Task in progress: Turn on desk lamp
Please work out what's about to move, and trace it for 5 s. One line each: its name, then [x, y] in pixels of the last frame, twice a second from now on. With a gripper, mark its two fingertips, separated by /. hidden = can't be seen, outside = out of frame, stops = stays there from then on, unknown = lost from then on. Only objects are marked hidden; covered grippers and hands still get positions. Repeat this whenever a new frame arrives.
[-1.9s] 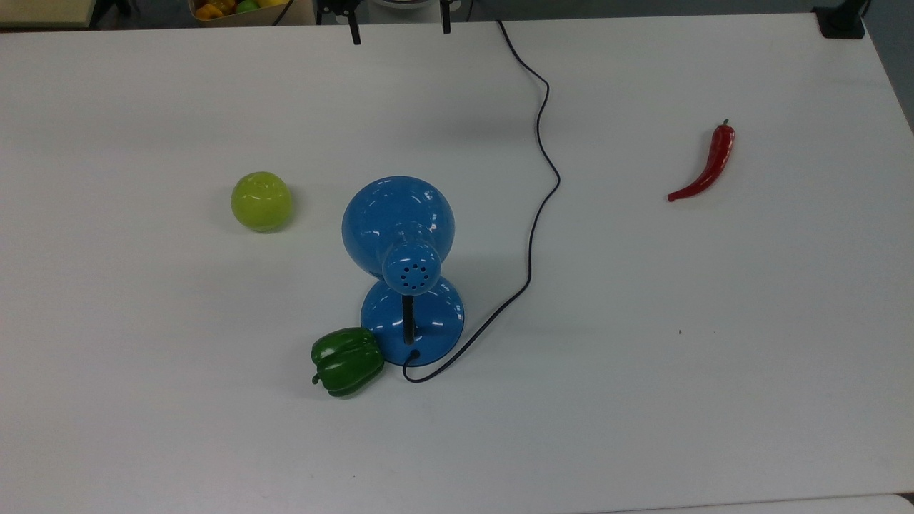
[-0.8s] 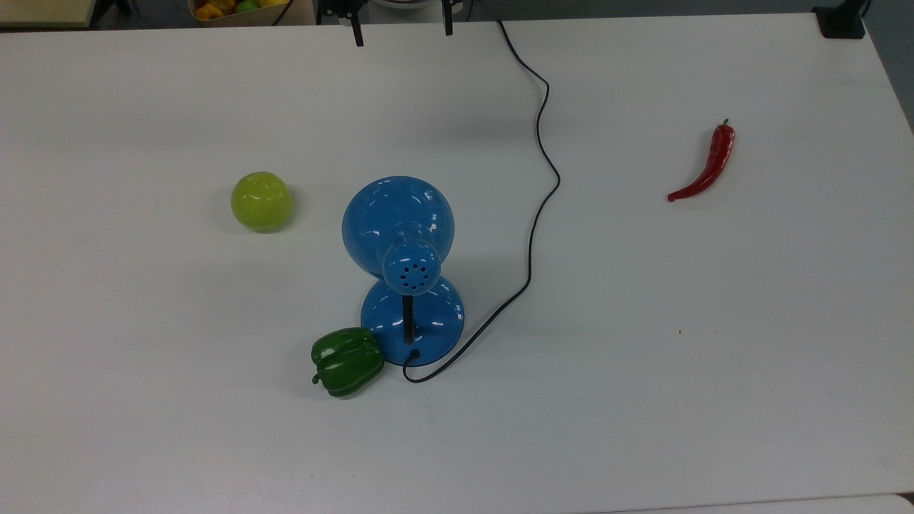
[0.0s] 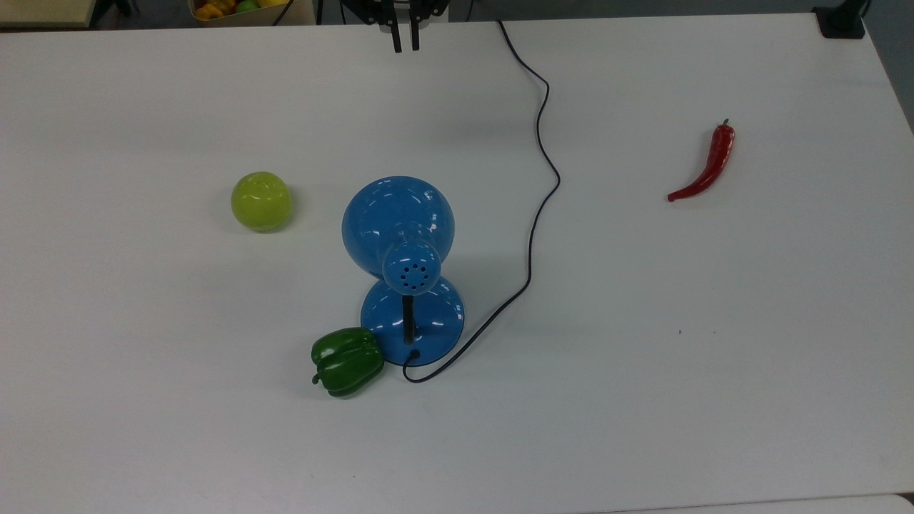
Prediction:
black two-finger robot gripper: [398, 51]/[416, 50] [406, 52]/[413, 52] [413, 60]/[419, 60] [417, 98]/[424, 98] [417, 133]/[424, 133] [418, 170]/[426, 170] [417, 193]/[424, 193] [417, 223]/[424, 223] [414, 245]/[422, 245] [410, 258]/[418, 258] [404, 270]/[412, 270]

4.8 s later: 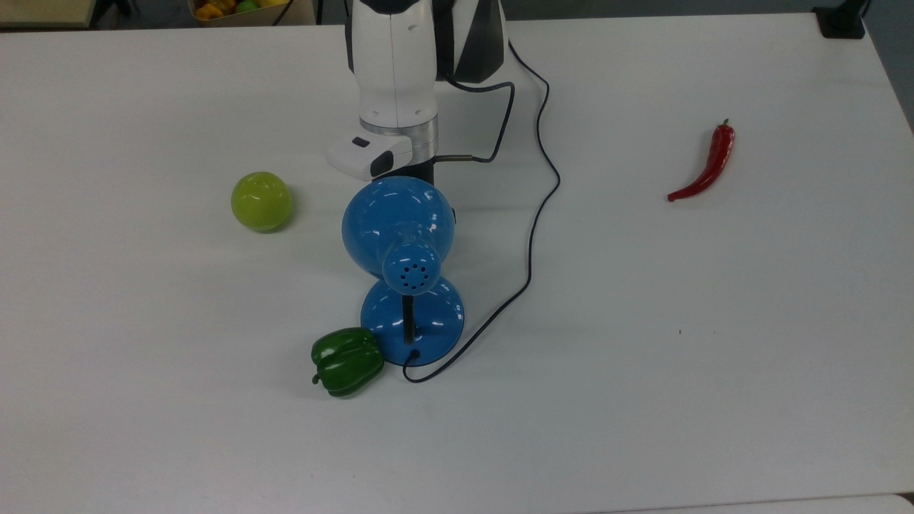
black two-finger robot gripper: [406, 267]/[413, 267] [402, 276]/[409, 276] [402, 278]/[410, 278] [403, 279]/[410, 279] [403, 280]/[410, 280] [404, 280]/[411, 280] [404, 278]/[411, 278] [401, 267]/[409, 267] [396, 232]/[407, 232] [381, 169]/[418, 167] [365, 91]/[439, 88]

